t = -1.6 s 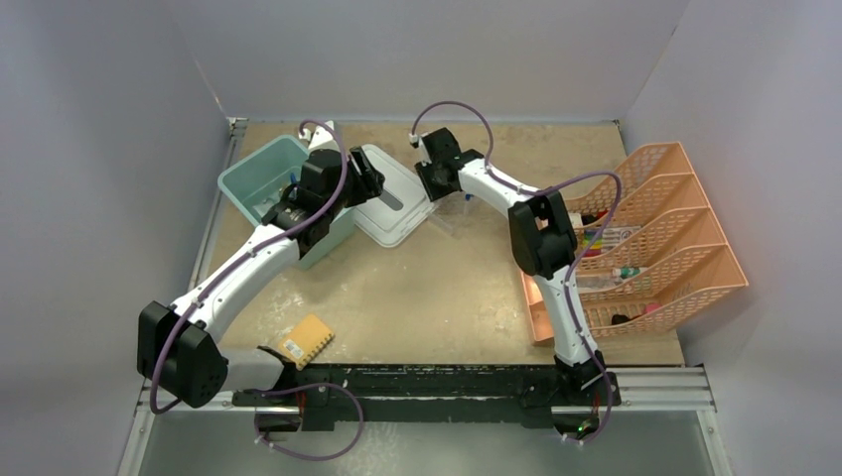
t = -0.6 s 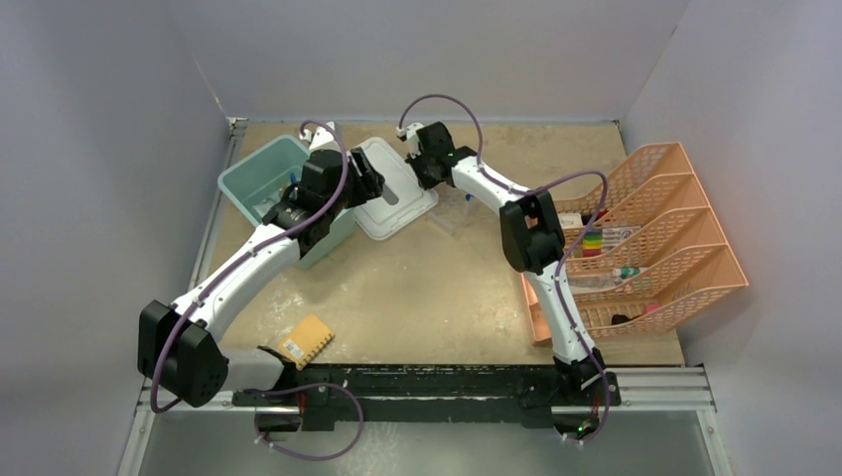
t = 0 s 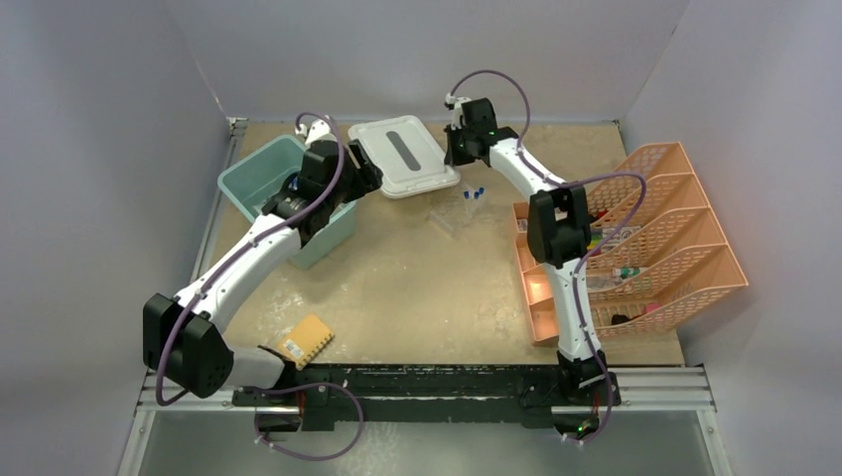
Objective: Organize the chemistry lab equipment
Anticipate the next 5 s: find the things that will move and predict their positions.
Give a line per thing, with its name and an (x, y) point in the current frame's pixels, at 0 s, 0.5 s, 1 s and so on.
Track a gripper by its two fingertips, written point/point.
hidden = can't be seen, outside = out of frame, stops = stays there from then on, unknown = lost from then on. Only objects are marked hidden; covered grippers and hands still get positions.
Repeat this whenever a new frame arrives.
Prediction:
white bin lid: (404, 155) (409, 163) (412, 170) (409, 172) (410, 171) (407, 166) (398, 148) (389, 134) (378, 139) (372, 139) (363, 139)
robot's left gripper: (356, 181)/(380, 172) (353, 178)/(375, 164) (350, 178)/(372, 164) (316, 169)/(338, 152) (312, 176)/(335, 159) (309, 176)/(332, 159) (309, 178)/(332, 159) (340, 171)/(364, 153) (339, 153)/(360, 136) (341, 152)/(357, 136) (357, 148)/(360, 145)
robot's right gripper: (447, 161)/(447, 161) (439, 149)/(439, 149) (434, 150)/(438, 149) (390, 189)/(394, 187) (391, 205)/(398, 202) (391, 202)/(391, 202) (382, 190)/(382, 190) (378, 152)/(378, 152) (373, 161)/(373, 161) stops

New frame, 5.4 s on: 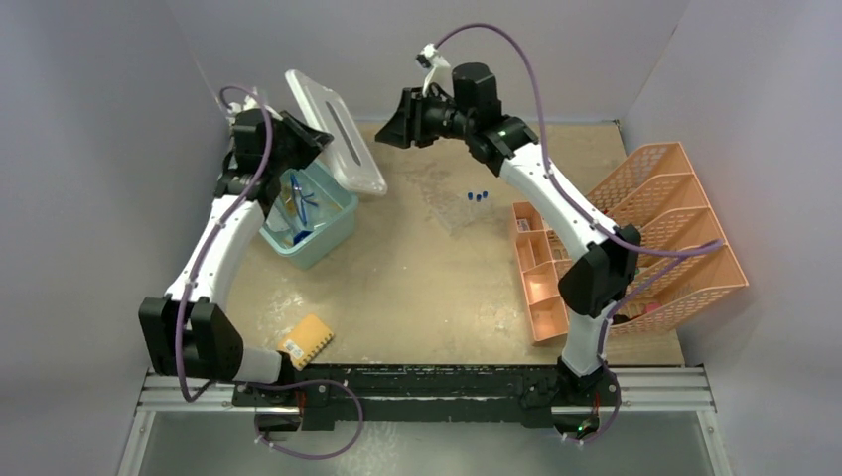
white bin lid: (335, 134) (308, 156) (288, 175) (268, 186) (270, 200) (270, 200) (270, 200) (266, 206) (276, 198) (296, 186) (297, 185)
teal plastic bin: (288, 204) (288, 204) (288, 204) (276, 211) (272, 213) (272, 213) (272, 213) (268, 217) (278, 209) (299, 199) (300, 199)
robot's left gripper: (326, 140)/(330, 136) (260, 151)/(262, 147) (259, 188)/(262, 184) (238, 210)/(243, 202) (216, 253)/(229, 234) (201, 234)/(216, 212) (228, 244)/(242, 226) (230, 249)/(239, 235) (237, 234)/(247, 221) (249, 209)/(263, 195) (263, 170)/(281, 157)
robot's right gripper: (378, 136)/(389, 134) (389, 145)/(401, 143) (369, 184)/(385, 178) (352, 197)/(370, 190) (343, 194)/(361, 186) (331, 200)/(350, 191) (329, 202)/(347, 192) (328, 203)/(346, 192) (336, 197)/(348, 191) (348, 179)/(366, 172) (406, 147)/(417, 144)

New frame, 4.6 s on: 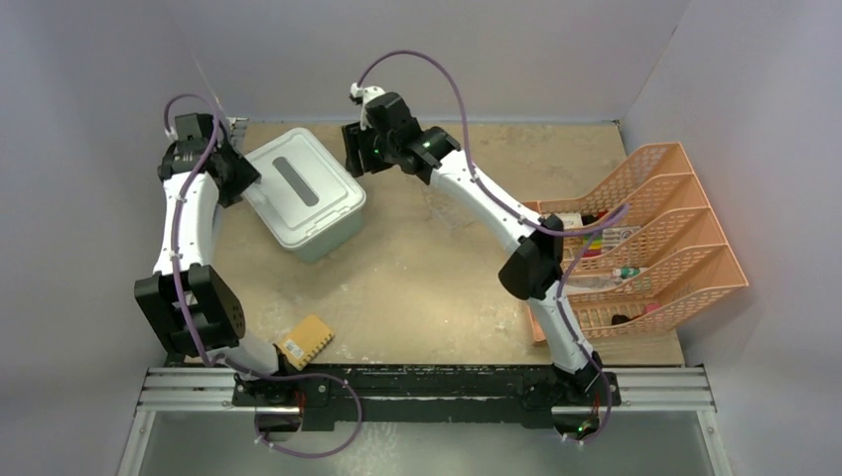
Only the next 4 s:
robot's left gripper: (241, 196)/(257, 182) (276, 162)/(294, 151) (315, 163)/(331, 153) (326, 167)/(342, 158) (324, 171)/(340, 162) (323, 174)/(340, 165) (291, 178)/(312, 166) (207, 217)/(239, 192) (180, 230)/(215, 201)
robot's right gripper: (348, 166)/(369, 159) (431, 156)/(441, 154) (461, 183)/(464, 182) (465, 184)/(467, 183) (471, 193)/(472, 193) (473, 190)/(475, 189) (492, 174)/(509, 170) (542, 175)/(590, 174) (580, 181)/(633, 188)

